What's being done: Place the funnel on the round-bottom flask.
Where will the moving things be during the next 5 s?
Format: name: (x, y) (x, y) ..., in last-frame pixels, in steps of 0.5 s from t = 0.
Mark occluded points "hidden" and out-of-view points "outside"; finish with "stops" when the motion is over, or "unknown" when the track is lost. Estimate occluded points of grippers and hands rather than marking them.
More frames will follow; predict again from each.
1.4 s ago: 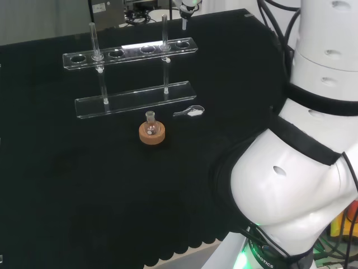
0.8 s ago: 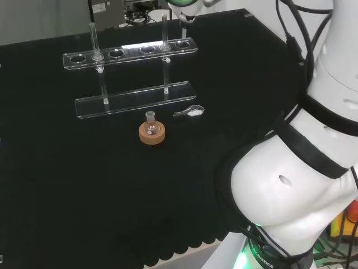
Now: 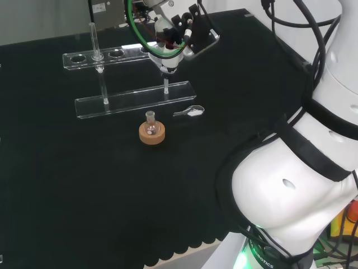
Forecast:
translucent plastic funnel: (165, 62) (161, 75) (154, 80) (149, 84) (145, 87) (144, 90) (145, 91) (145, 91) stops
robot's hand: (170, 58) (166, 71) (159, 76) (153, 80) (149, 81) (148, 85) (148, 85) stops

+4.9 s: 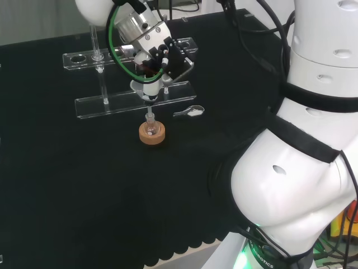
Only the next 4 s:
translucent plastic funnel: (147, 92) (146, 93) (146, 94) (146, 96) (146, 101) (145, 104) stops
robot's hand: (150, 88) (148, 88) (149, 89) (149, 92) (148, 92) (143, 93) (144, 91) (149, 85) (167, 80)

